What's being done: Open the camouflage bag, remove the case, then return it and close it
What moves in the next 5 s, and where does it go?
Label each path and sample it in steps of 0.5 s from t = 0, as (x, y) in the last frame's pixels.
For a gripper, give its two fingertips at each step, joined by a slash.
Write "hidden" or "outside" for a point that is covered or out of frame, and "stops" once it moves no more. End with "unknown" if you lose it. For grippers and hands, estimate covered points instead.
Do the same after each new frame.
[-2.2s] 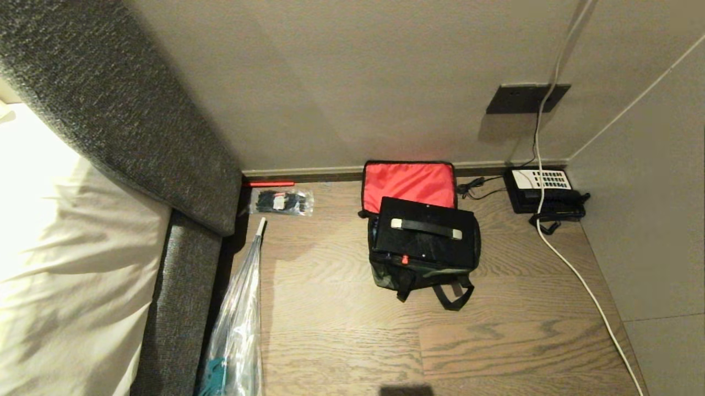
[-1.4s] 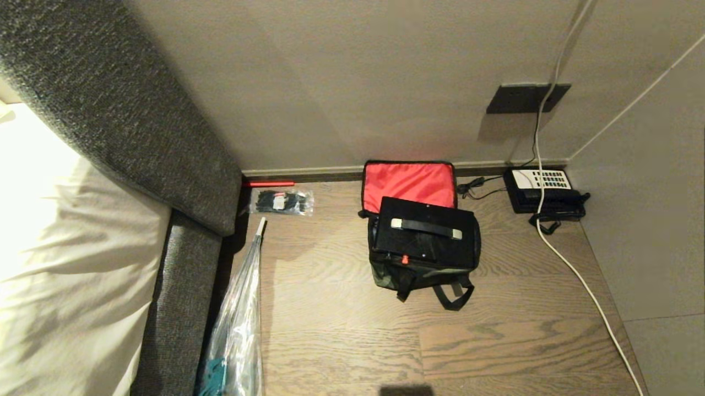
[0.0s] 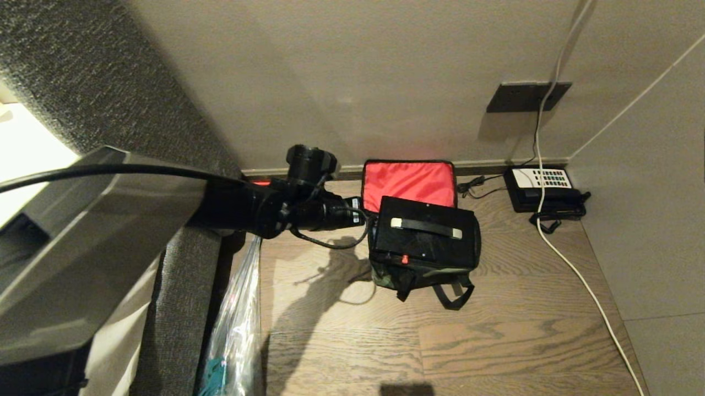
camouflage bag with red lining: (420, 228) (420, 228) (420, 228) (420, 228) (420, 228) (420, 228) (420, 232) (422, 244) (424, 240) (426, 232) (431, 216)
black case with handle: (425, 235) (425, 235) (425, 235) (425, 235) (425, 235) (425, 236) (425, 240) (427, 254) (429, 250) (432, 243) (438, 230)
robot's left gripper: (361, 219)/(362, 219) (361, 235)/(362, 235) (346, 212)/(348, 212) (301, 176)/(303, 175) (287, 182)/(289, 181) (283, 207)/(285, 207) (287, 204)/(288, 204) (291, 205)/(292, 205) (294, 209)/(296, 208) (301, 207)/(302, 207) (317, 206)/(319, 206)

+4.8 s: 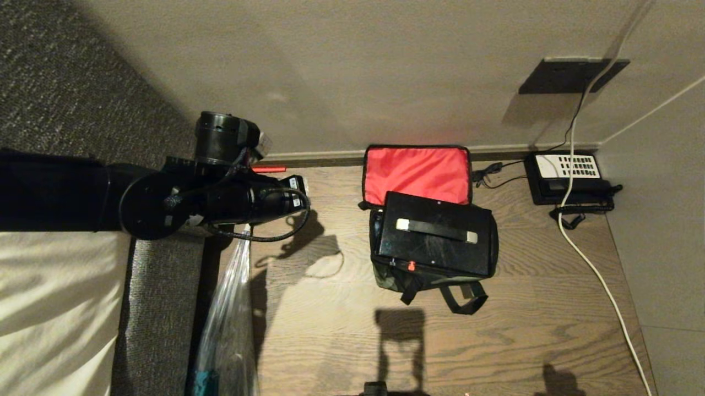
camouflage bag with red lining: (428, 222) (434, 206) (442, 187) (444, 181) stops
black case with handle: (435, 235) (441, 222) (449, 210) (453, 207) stops
robot's left gripper: (308, 206)/(309, 206) (326, 209)/(327, 209) (339, 210)/(341, 210) (357, 200)/(358, 199) (375, 194)/(377, 194) (370, 194)/(371, 194) (362, 194)/(377, 190) (360, 199)/(390, 193) (357, 206)/(392, 204) (341, 205)/(377, 202) (346, 206)/(374, 204)

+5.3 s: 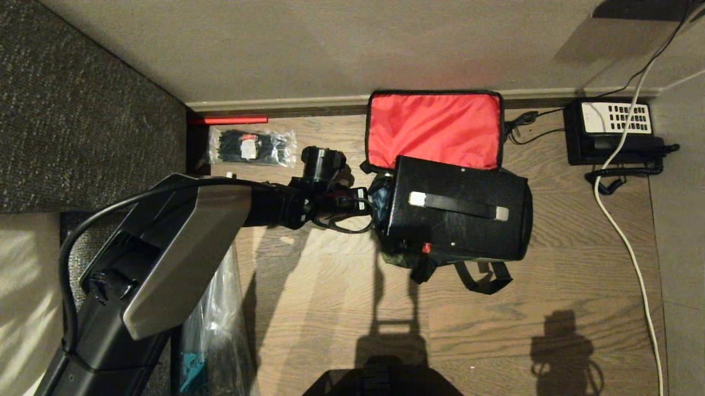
camouflage bag with red lining: (448, 184) (433, 177) (419, 169) (411, 163) stops
black case with handle: (457, 209) (439, 201) (422, 192) (413, 184) (402, 181) stops
robot's left gripper: (353, 206)/(370, 204) (361, 203)/(362, 203) (352, 169)/(354, 168) (343, 145)/(345, 144) (334, 141)/(336, 140) (324, 148)/(326, 148) (280, 168)/(282, 168) (191, 222)/(193, 222) (90, 388)/(93, 388) outside outside

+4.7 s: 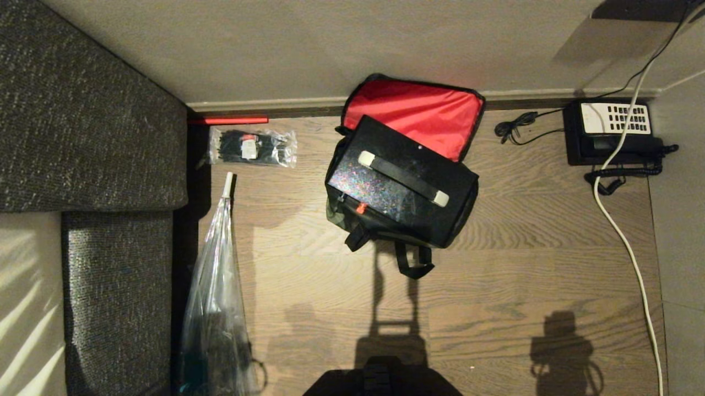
camouflage bag with red lining: (407, 166) (407, 166) (407, 166) (407, 166) (407, 166) (407, 166) (407, 169) (408, 189) (408, 204) (409, 219) (410, 230)
black case with handle: (402, 181) (402, 181) (402, 181) (402, 181) (402, 181) (402, 181) (402, 184) (403, 206) (404, 221) (406, 237) (407, 249)

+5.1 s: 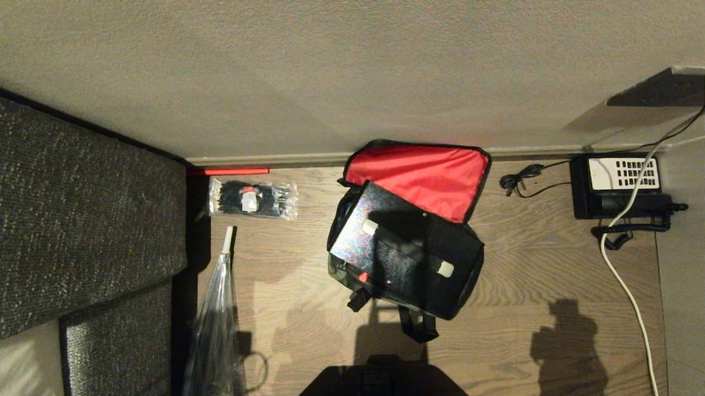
camouflage bag with red lining: (410, 230) (410, 230) (410, 230) (410, 230) (410, 230) (410, 230) (410, 230) (410, 230) (415, 230) (422, 229) (427, 229)
black case with handle: (407, 249) (407, 249) (407, 249) (407, 249) (407, 249) (407, 249) (407, 249) (407, 249) (412, 249) (419, 249) (423, 251)
robot's right gripper: outside outside (609, 258)/(611, 259) (532, 210)/(548, 226) (518, 188)/(527, 220) (488, 174)/(494, 207) (476, 157)/(482, 188) (471, 173)/(478, 185) (476, 181)/(476, 182) (482, 188)/(482, 189) (490, 201)/(490, 201)

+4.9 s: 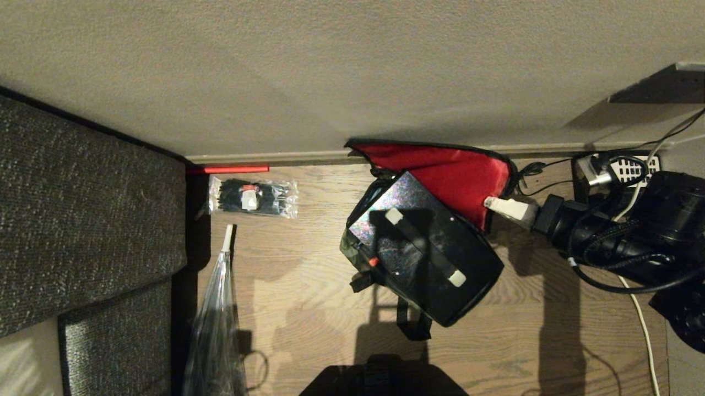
camouflage bag with red lining: (427, 229) (431, 225) (432, 224) (432, 223) (434, 221) (435, 220) (435, 220) (435, 220) (438, 221) (443, 225) (447, 232)
black case with handle: (425, 249) (426, 244) (426, 243) (426, 243) (426, 242) (426, 241) (426, 241) (426, 241) (428, 241) (433, 241) (442, 246)
robot's right gripper: (489, 198)/(489, 199) (498, 212)/(499, 212) (498, 220)/(498, 221) (515, 168)/(515, 169) (519, 159)/(524, 167) (535, 170)/(548, 175) (512, 172)/(526, 177) (515, 145)/(523, 145) (519, 157)/(520, 157) (527, 188)/(528, 187) (526, 241)/(527, 241)

